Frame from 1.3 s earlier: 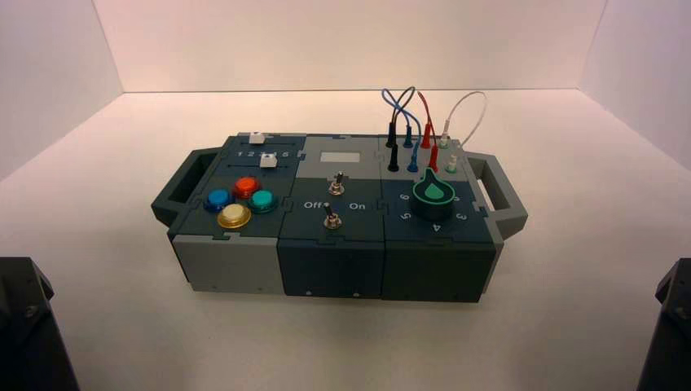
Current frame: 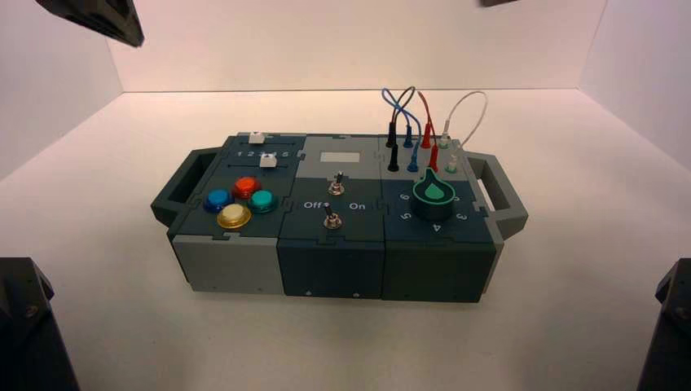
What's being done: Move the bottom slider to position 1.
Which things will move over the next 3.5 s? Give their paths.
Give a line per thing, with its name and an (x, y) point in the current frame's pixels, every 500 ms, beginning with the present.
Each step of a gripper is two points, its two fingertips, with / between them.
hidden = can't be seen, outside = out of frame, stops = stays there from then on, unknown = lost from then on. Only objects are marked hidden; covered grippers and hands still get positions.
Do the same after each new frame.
white slider knob: (268, 161) (268, 161) (268, 161) (266, 161) (262, 161) (249, 160) (235, 160) (233, 160)
robot's left gripper: (123, 27)/(123, 27) (128, 31)/(129, 31) (128, 37)/(128, 37) (140, 48)/(140, 48) (140, 49)/(141, 49) stops
robot's right gripper: outside (403, 49)/(403, 49) (315, 115)/(316, 115) (294, 149)/(294, 149) (281, 160)/(281, 160) (268, 162)/(269, 162) (245, 164)/(245, 164) (266, 163)/(266, 163)

